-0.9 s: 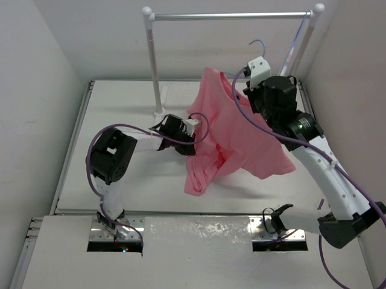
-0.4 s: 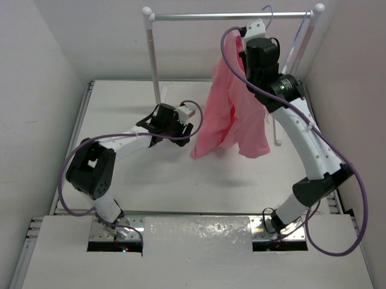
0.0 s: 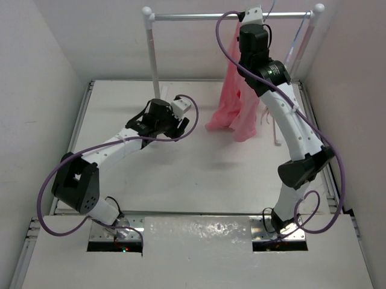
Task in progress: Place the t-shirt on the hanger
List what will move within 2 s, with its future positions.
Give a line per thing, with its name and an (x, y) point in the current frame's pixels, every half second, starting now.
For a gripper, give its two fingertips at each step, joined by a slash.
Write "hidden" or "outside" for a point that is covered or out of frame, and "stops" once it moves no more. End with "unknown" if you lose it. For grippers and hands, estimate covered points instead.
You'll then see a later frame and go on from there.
blue wire hanger: (258, 37) (255, 44) (256, 49) stops
robot's left gripper: (173, 122)/(183, 132) (172, 125)/(182, 134) (167, 121)/(178, 130) (109, 114)/(126, 115) (109, 126)/(125, 125)
robot's right gripper: (262, 48)/(262, 48) (259, 58)/(260, 58) (247, 72)/(274, 64) (209, 154)/(223, 136) (232, 166)/(251, 158)

